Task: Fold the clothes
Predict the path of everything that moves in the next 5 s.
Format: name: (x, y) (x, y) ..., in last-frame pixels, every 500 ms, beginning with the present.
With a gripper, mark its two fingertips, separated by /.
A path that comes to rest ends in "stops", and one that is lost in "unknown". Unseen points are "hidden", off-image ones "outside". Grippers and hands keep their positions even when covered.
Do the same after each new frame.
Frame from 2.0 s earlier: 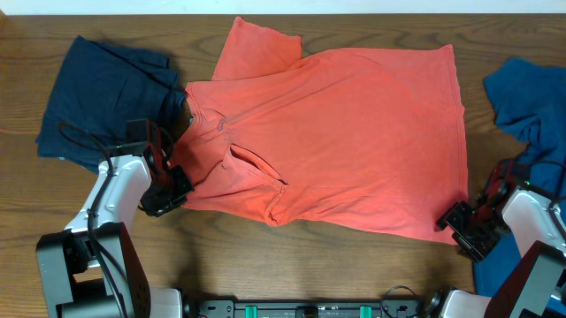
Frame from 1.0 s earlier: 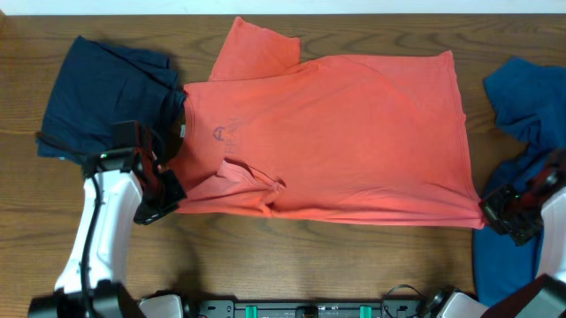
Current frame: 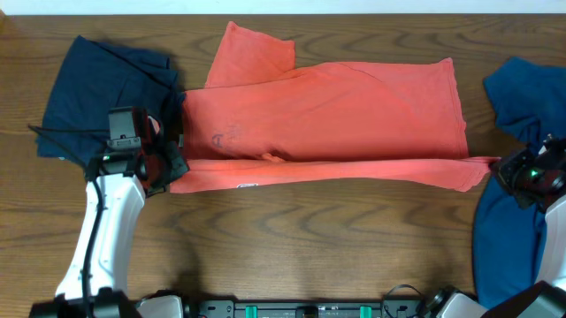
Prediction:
coral red T-shirt: (317, 120) (317, 118) (317, 118) (317, 118) (317, 118) (317, 119) (317, 130) (317, 137) stops
robot's left gripper: (176, 163)/(177, 163) (179, 149)/(179, 149) (172, 146)/(173, 145) (165, 160)/(179, 154) (169, 187)/(187, 178) (181, 187)/(182, 186) (171, 206)/(181, 200) (184, 197)/(186, 196) (196, 193)/(198, 191) (200, 190)/(207, 186) (210, 176)/(211, 175)
robot's right gripper: (494, 164)/(494, 164) (477, 142)/(477, 142) (464, 137)/(464, 137) (456, 136)/(473, 153) (461, 167)/(476, 184) (457, 180)/(457, 180) (476, 185)/(489, 202) (457, 171)/(473, 189) (454, 173)/(456, 176) (450, 135)/(462, 152) (434, 152)/(444, 163)

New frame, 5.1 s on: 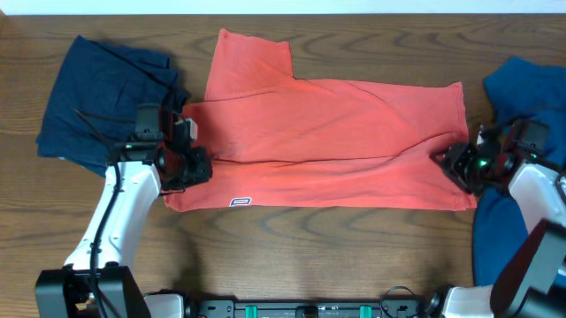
coral red T-shirt: (317, 137) (317, 137) (316, 138) (311, 151) (310, 165) (311, 173) stops
robot's left gripper: (206, 171)/(212, 169) (175, 196)/(196, 189) (163, 203)/(184, 192) (175, 215)/(176, 215) (162, 230)/(166, 228) (154, 232)/(171, 223) (160, 178)/(179, 168) (190, 87)/(213, 83) (209, 67)/(234, 66) (215, 70)/(237, 70) (230, 74)/(231, 74)
robot's right gripper: (432, 157)/(444, 171) (445, 192)/(463, 210) (448, 201)/(448, 201) (452, 209)/(452, 209) (455, 230)/(455, 230) (457, 220)/(477, 240) (464, 152)/(481, 165) (457, 112)/(474, 124) (450, 121)/(466, 134) (449, 129)/(464, 141) (448, 133)/(462, 144)

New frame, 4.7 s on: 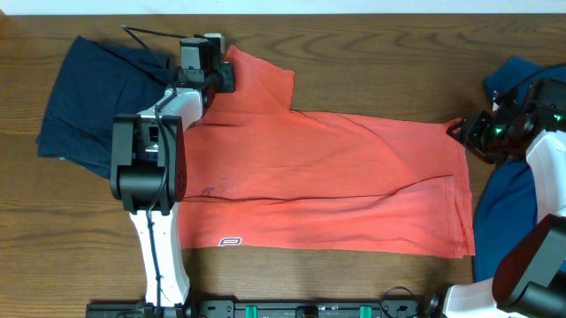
robot's left gripper: (220, 71)/(232, 71) (229, 69)/(229, 69) (226, 102)/(227, 102) (234, 146)/(248, 146) (230, 107)/(248, 108) (241, 119)/(243, 120) (257, 148)/(258, 148) (260, 151)/(266, 151) (248, 132)/(258, 133) (297, 155)/(298, 155) (249, 128)/(265, 130)

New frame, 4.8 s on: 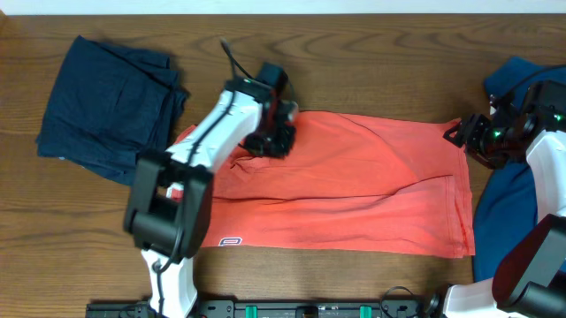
robot's left gripper: (283, 154)/(285, 155) (237, 135)/(253, 135) (259, 143)/(266, 144) (290, 154)/(290, 154) (291, 171)/(306, 174) (202, 145)/(226, 141) (206, 142)/(219, 139) (198, 134)/(199, 134) (201, 156)/(217, 149) (206, 162)/(219, 153) (196, 156)/(213, 145)

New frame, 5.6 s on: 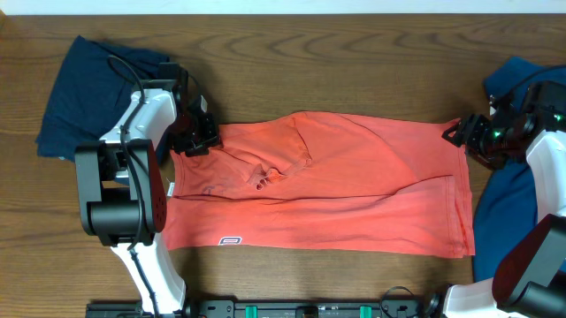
robot's left gripper: (210, 151)/(223, 146) (216, 145)/(216, 145) (199, 137)/(200, 137) (199, 121)/(199, 121) (194, 122)/(195, 121) (194, 122)/(195, 121) (191, 126)/(198, 122) (184, 119)/(204, 108) (191, 108)/(208, 102) (192, 113)/(208, 111) (200, 114)/(201, 114)
robot's right gripper: (445, 135)/(465, 149) (445, 135)/(465, 149) (447, 129)/(467, 144) (453, 124)/(476, 139) (453, 120)/(475, 132) (454, 117)/(467, 124) (456, 121)/(456, 121) (463, 107)/(463, 107) (462, 109)/(462, 109) stops

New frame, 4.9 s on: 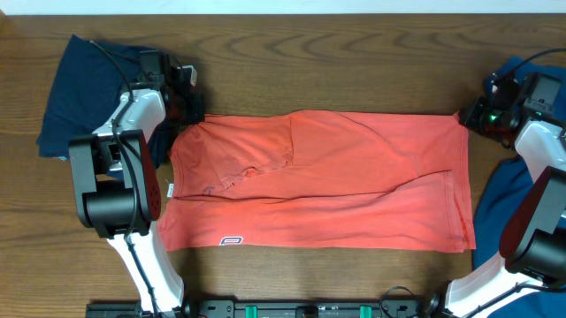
coral red T-shirt: (318, 181) (319, 181) (320, 186) (319, 196) (317, 201) (316, 203) (315, 204) (315, 204) (315, 204) (313, 204) (324, 201)
robot's left gripper: (200, 114)/(201, 114) (196, 109)/(197, 108) (191, 130)/(192, 129) (181, 148)/(182, 147) (180, 168)/(181, 168) (173, 179)/(176, 178) (173, 180)/(190, 175) (193, 164)/(210, 161) (211, 168)/(228, 168) (194, 199)/(211, 195) (197, 200)/(214, 195)
robot's right gripper: (462, 112)/(462, 112) (468, 106)/(468, 106) (476, 120)/(476, 120) (478, 139)/(478, 139) (479, 166)/(479, 166) (478, 185)/(493, 197) (473, 168)/(494, 186) (455, 190)/(476, 206) (452, 194)/(464, 203) (446, 196)/(446, 196) (488, 183)/(488, 183)

